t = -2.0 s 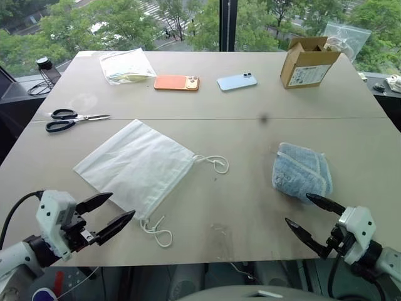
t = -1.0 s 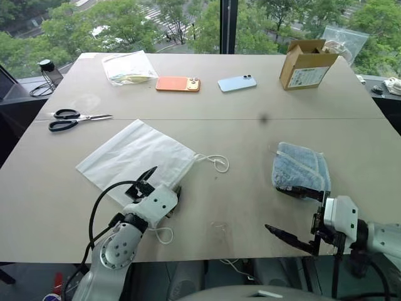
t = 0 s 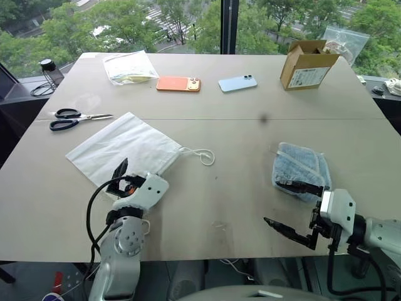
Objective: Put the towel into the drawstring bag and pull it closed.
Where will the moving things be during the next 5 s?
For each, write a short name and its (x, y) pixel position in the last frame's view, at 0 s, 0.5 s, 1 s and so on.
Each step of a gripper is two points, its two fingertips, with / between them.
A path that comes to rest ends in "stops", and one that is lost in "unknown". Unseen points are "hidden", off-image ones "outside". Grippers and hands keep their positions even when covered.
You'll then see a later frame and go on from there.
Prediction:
white drawstring bag: (125, 157) (122, 144) (162, 151) (174, 149) (186, 148) (192, 147) (192, 144) (193, 132) (201, 124) (208, 121) (213, 125)
folded blue towel: (301, 172) (301, 172) (298, 171) (266, 168) (235, 165) (217, 168) (213, 165) (208, 151) (210, 142) (217, 138) (224, 145)
left gripper: (127, 157)/(150, 172) (128, 139)/(151, 149) (182, 160)/(182, 161) (193, 160)/(193, 162) (205, 160)/(204, 162) (213, 160)/(213, 162) (218, 156)/(218, 158) (223, 152)/(223, 154) (231, 148)/(231, 150) (238, 150)/(238, 152) (249, 150)/(249, 152)
right gripper: (276, 182)/(263, 218) (282, 165)/(263, 193) (305, 164)/(306, 171) (273, 165)/(274, 171) (241, 166)/(242, 171) (214, 166)/(215, 172) (204, 159)/(205, 164) (207, 147)/(209, 152) (213, 140)/(213, 145) (220, 138)/(220, 142) (226, 144)/(225, 149)

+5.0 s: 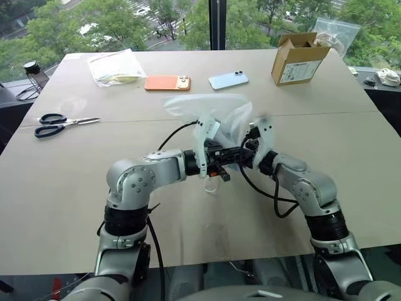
white drawstring bag: (213, 125) (213, 125) (216, 125) (217, 125) (197, 128) (191, 130) (185, 123) (178, 113) (173, 105) (176, 115) (180, 109)
folded blue towel: (224, 145) (222, 144) (224, 144) (226, 144) (216, 144) (210, 147) (204, 141) (198, 133) (194, 125) (195, 132) (197, 123)
left gripper: (249, 150)/(249, 152) (242, 146)/(242, 148) (235, 143)/(235, 145) (234, 142)/(234, 144) (209, 118)/(209, 120) (207, 122)/(207, 124) (210, 134)/(210, 136) (214, 143)/(214, 145) (217, 149)/(217, 151) (226, 144)/(226, 146) (232, 157)/(232, 159)
right gripper: (226, 144)/(225, 149) (222, 144)/(222, 149) (225, 141)/(224, 146) (229, 138)/(229, 144) (222, 140)/(220, 145) (216, 139)/(213, 144) (209, 140)/(207, 144) (205, 134)/(203, 138) (202, 130)/(201, 134) (197, 144)/(195, 149) (213, 128)/(211, 132)

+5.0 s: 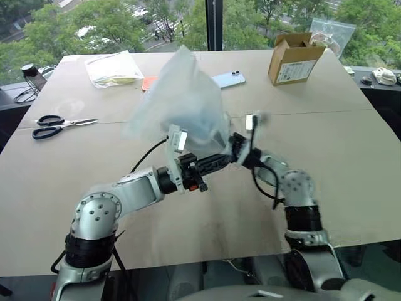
white drawstring bag: (180, 109) (188, 106) (186, 115) (177, 133) (181, 131) (188, 127) (190, 133) (193, 139) (190, 139) stops
folded blue towel: (197, 123) (203, 121) (206, 131) (212, 155) (201, 144) (190, 132) (200, 138) (209, 144) (207, 146) (207, 149) (206, 150)
left gripper: (232, 157)/(232, 159) (234, 156)/(234, 158) (225, 148)/(225, 150) (199, 144)/(199, 146) (205, 146)/(205, 148) (214, 150)/(214, 152) (211, 138)/(211, 140) (207, 125)/(207, 127) (203, 132)/(202, 134) (200, 138)/(200, 139) (195, 137)/(195, 139)
right gripper: (213, 128)/(211, 132) (218, 124)/(216, 128) (220, 131)/(215, 139) (219, 147)/(207, 168) (210, 140)/(202, 154) (196, 132)/(194, 139) (211, 135)/(205, 145) (227, 137)/(216, 150) (251, 127)/(239, 137) (244, 128)/(233, 139) (234, 125)/(232, 129)

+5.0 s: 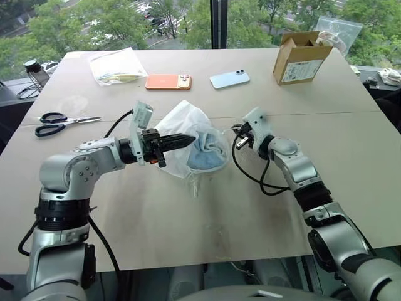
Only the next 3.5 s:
white drawstring bag: (190, 140) (194, 129) (197, 129) (194, 130) (195, 122) (200, 110) (210, 101) (220, 93)
folded blue towel: (206, 150) (197, 140) (202, 142) (200, 144) (198, 128) (201, 118) (208, 114) (216, 110)
left gripper: (195, 137)/(195, 139) (179, 110)/(187, 120) (154, 159)/(163, 170) (174, 156)/(182, 163) (150, 123)/(152, 125) (115, 89)/(118, 91) (91, 61)/(95, 64) (67, 33)/(71, 36)
right gripper: (234, 125)/(232, 129) (234, 128)/(232, 131) (232, 126)/(231, 129) (236, 127)/(234, 129) (247, 115)/(246, 118) (286, 87)/(285, 90) (332, 60)/(331, 63) (378, 33)/(377, 36)

